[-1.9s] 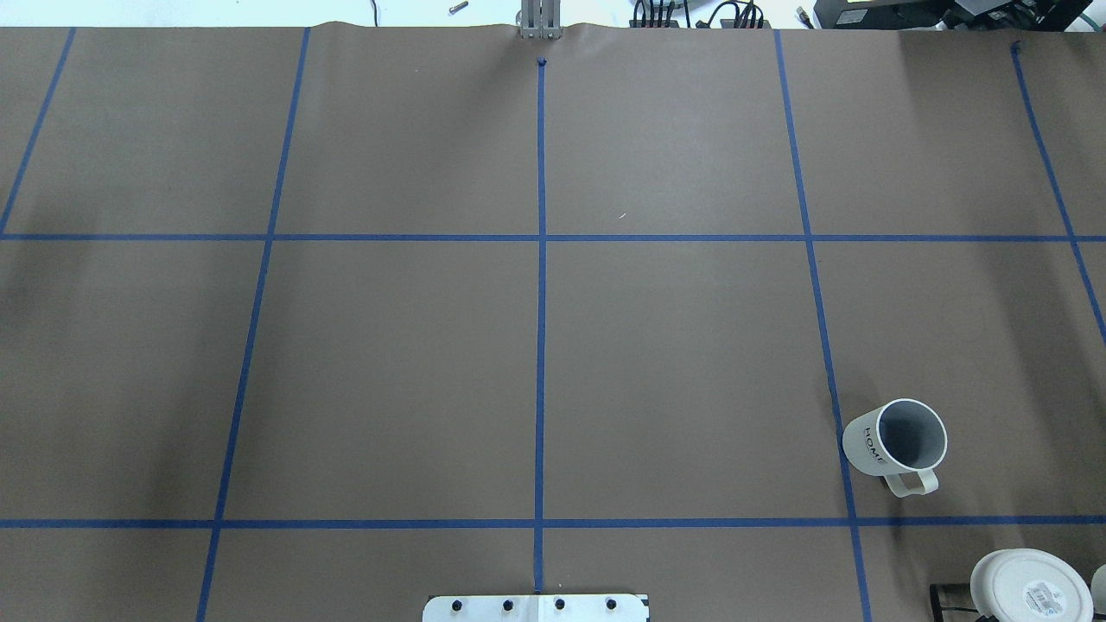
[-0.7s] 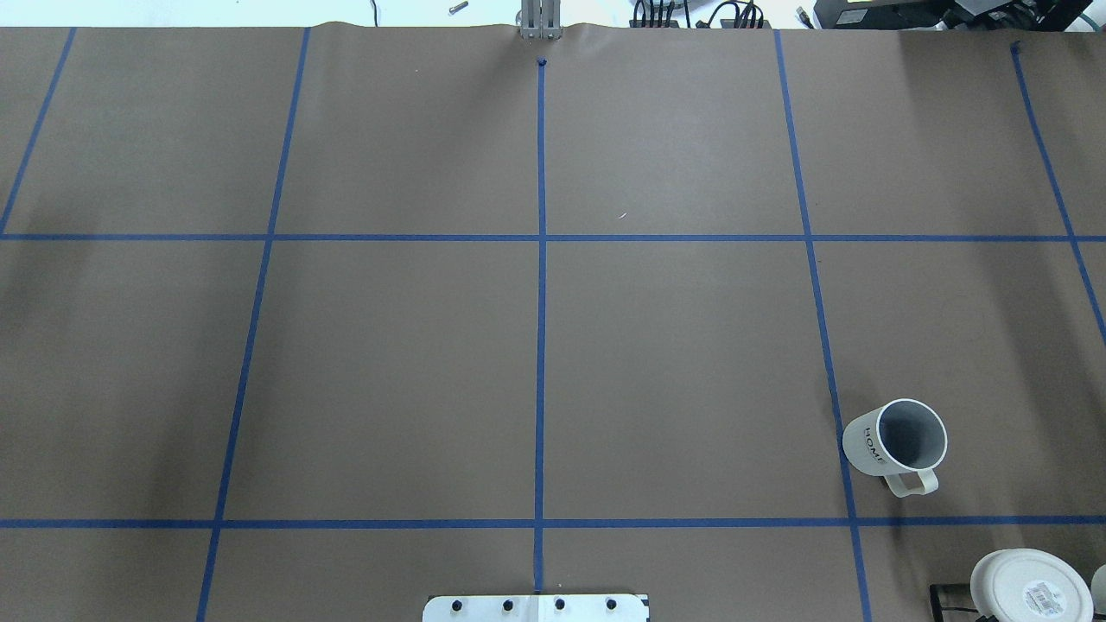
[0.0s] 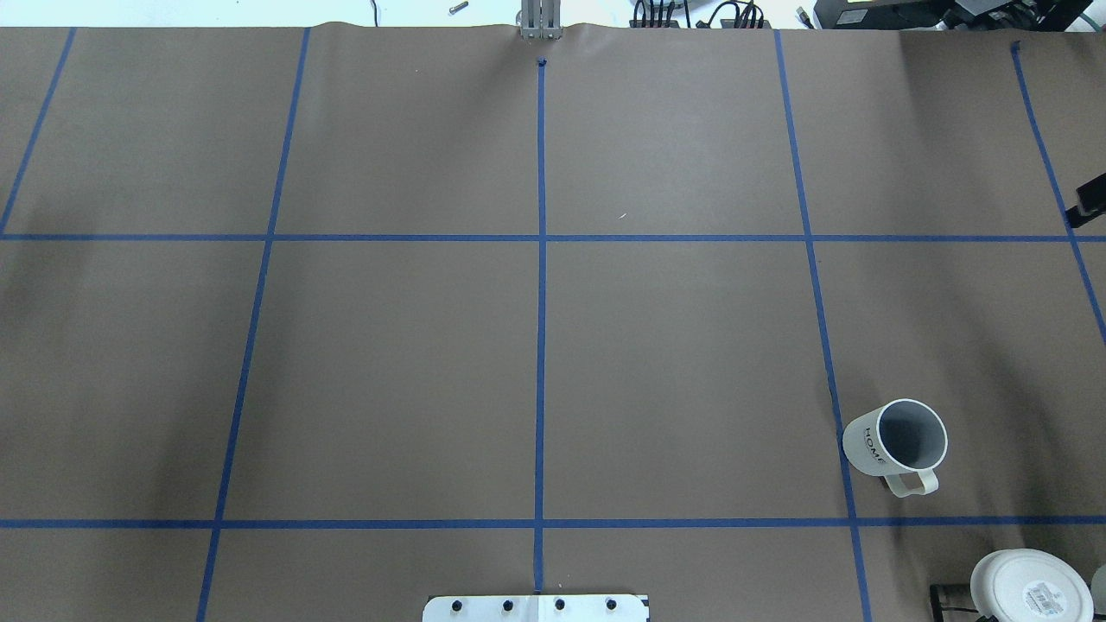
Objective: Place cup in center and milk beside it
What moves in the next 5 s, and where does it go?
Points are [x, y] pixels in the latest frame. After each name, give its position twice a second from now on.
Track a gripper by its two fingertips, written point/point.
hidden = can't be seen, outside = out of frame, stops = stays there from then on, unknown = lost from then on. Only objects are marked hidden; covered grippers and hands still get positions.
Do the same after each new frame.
white mug: [895, 444] [895, 444] [895, 444] [895, 444] [895, 444] [883, 438] [880, 369] [796, 241] [670, 176] [584, 208] [569, 215]
right gripper: [1068, 219]/[1075, 225] [949, 271]/[958, 279] [905, 341]/[915, 351] [891, 393]/[902, 404] [898, 417]/[909, 427] [909, 412]/[919, 421] [912, 347]/[923, 354] [829, 219]/[841, 223] [696, 160]/[710, 164] [599, 183]/[614, 188] [578, 168]/[616, 170]

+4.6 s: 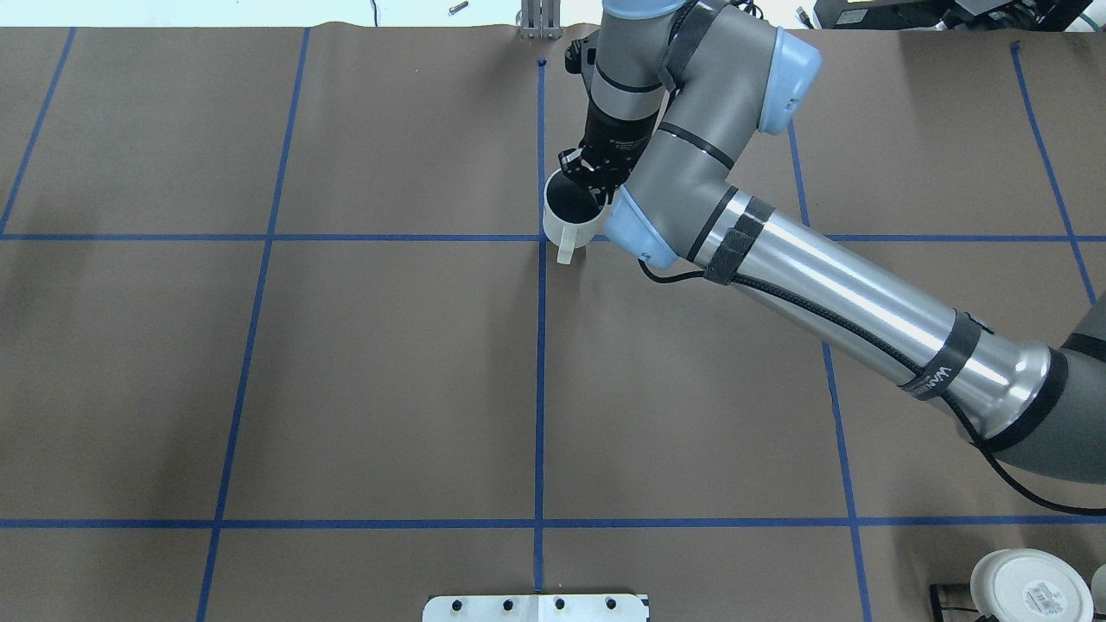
right gripper: [586, 187]/[601, 192] [577, 166]/[619, 167] [569, 144]/[636, 142] [683, 88]/[756, 94] [816, 86]/[890, 92] [885, 126]/[959, 128] [919, 157]/[993, 157] [947, 176]/[1021, 174] [976, 195]/[1050, 191] [981, 200]/[1056, 196] [985, 204]/[1059, 199]

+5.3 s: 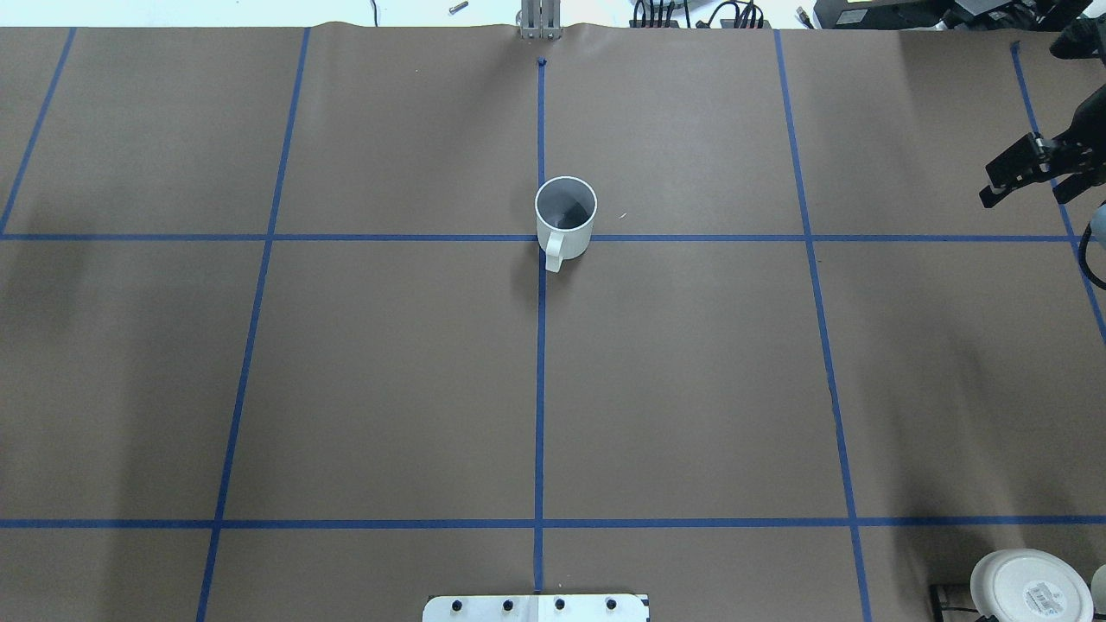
blue and white milk carton: hidden hidden hidden hidden [113, 132] [302, 152] [436, 183] [485, 205] [497, 210] stops
left gripper: outside outside outside outside outside [245, 109]/[304, 107] [392, 143]/[446, 139] [443, 170]/[495, 165] [450, 179]/[513, 173] [444, 181]/[524, 171] [300, 166]/[381, 161]
right gripper: [987, 206]/[1061, 200] [992, 206]/[1066, 202] [996, 207]/[1071, 203] [1001, 207]/[1076, 204] [1010, 204]/[1086, 201] [1021, 196]/[1098, 193] [1025, 191]/[1103, 189] [1025, 190]/[1103, 188] [1026, 190]/[1104, 188] [1040, 194]/[1104, 192] [1064, 201]/[1104, 199]

